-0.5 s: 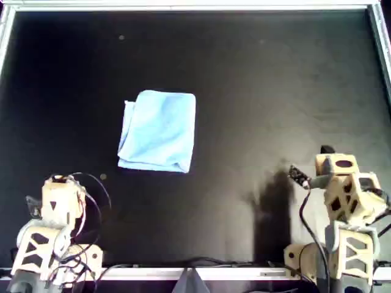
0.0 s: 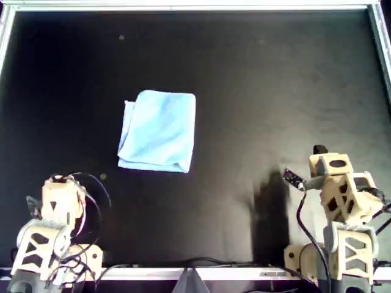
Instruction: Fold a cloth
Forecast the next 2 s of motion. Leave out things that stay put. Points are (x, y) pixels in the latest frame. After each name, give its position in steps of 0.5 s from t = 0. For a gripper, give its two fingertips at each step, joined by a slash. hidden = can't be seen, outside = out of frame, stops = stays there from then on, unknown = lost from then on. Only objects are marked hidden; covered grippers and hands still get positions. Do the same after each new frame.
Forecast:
right gripper: (316, 146)/(316, 149) (320, 179)/(319, 182) (313, 192)/(312, 195) (310, 197)/(309, 200) (310, 197)/(309, 200)

